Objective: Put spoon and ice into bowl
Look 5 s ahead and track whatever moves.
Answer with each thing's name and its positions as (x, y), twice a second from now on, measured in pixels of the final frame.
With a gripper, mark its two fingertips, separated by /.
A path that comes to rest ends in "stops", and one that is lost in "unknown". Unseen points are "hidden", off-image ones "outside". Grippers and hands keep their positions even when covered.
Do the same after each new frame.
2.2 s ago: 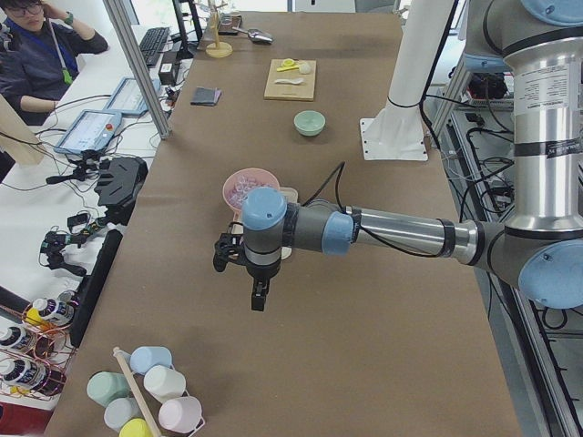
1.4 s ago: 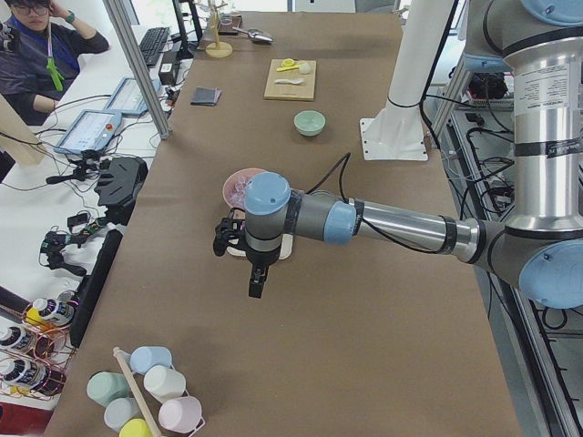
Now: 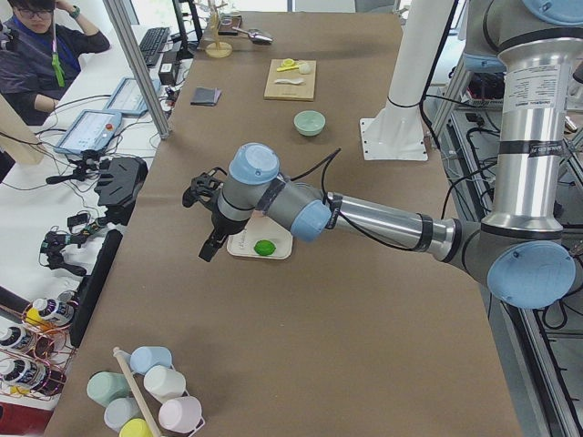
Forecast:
robot's left gripper: (207, 257)/(226, 232) (208, 225)/(224, 201) (226, 206)/(232, 182) (238, 203)/(240, 182) (240, 203)/(241, 184) (242, 202)/(243, 190) (242, 204)/(243, 193) (241, 204)/(243, 194) stops
robot's right gripper: outside outside (284, 7)/(284, 0) (282, 18)/(283, 11) (281, 22)/(283, 15) stops

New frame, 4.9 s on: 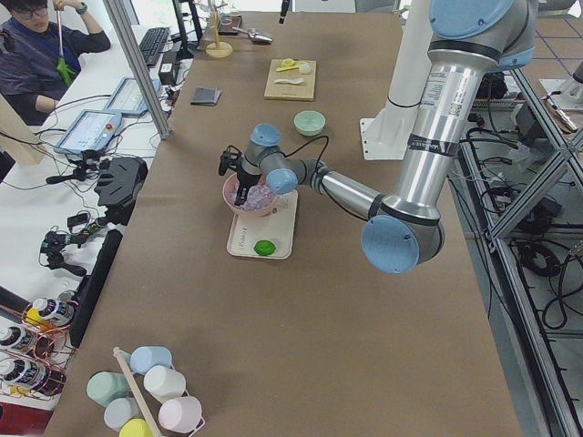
clear ice cube: (238, 202) (236, 200) (234, 198) (237, 174) (268, 151) (298, 129) (308, 124) (312, 125) (312, 127) hidden hidden
robot's left gripper: (237, 205)/(240, 195) (235, 203)/(237, 195) (234, 200)/(235, 194) (233, 177)/(234, 170) (258, 146)/(258, 139) (295, 126)/(294, 120) (310, 122)/(310, 116) (312, 123)/(311, 116) (311, 117)/(310, 98) (275, 121)/(276, 102) (227, 168)/(238, 150)
robot's right gripper: (281, 24)/(283, 16) (281, 24)/(283, 16) (281, 24)/(283, 16) (281, 24)/(283, 16) (281, 24)/(283, 17) (279, 30)/(282, 22) (277, 36)/(280, 27) (276, 37)/(280, 28) (276, 41)/(280, 33) (278, 52)/(282, 44) (279, 72)/(282, 63)

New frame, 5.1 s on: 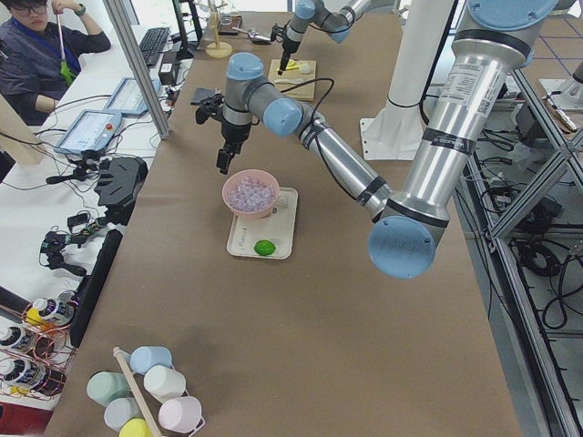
white spoon: (290, 81) (290, 81) (290, 81) (290, 82) (290, 82) (292, 86) (298, 94) (304, 102) (307, 110) (307, 116) (307, 120)
robot's left gripper: (224, 173)/(236, 155) (219, 186)/(234, 168) (217, 189)/(232, 171) (217, 189)/(231, 171) (217, 189)/(231, 170) (216, 191)/(230, 172) (200, 208)/(218, 189) (193, 217)/(213, 198) (193, 217)/(213, 198) (195, 218)/(214, 198) (205, 230)/(221, 206)
robot's right gripper: (280, 75)/(282, 65) (281, 82)/(281, 72) (282, 84)/(284, 76) (283, 85)/(285, 80) (284, 84)/(285, 83) (280, 85)/(281, 85) (284, 85)/(285, 84) (297, 98)/(298, 98) (300, 108)/(301, 108) (295, 104)/(304, 101) (283, 89)/(294, 82)

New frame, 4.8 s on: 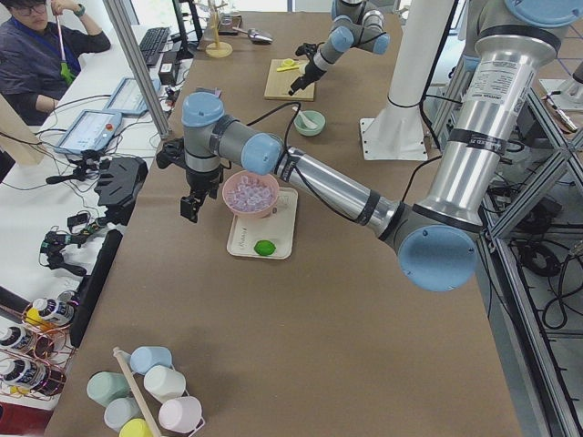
robot's left gripper: (194, 220)/(213, 199) (221, 249)/(234, 222) (249, 300)/(259, 270) (261, 318)/(269, 287) (263, 322)/(271, 290) (264, 324)/(272, 292) (262, 323)/(270, 291) (259, 318)/(268, 286) stops
robot's right gripper: (290, 96)/(302, 91) (272, 76)/(283, 68) (264, 53)/(269, 42) (268, 27)/(267, 15) (279, 9)/outside (300, 12)/(299, 4) stops

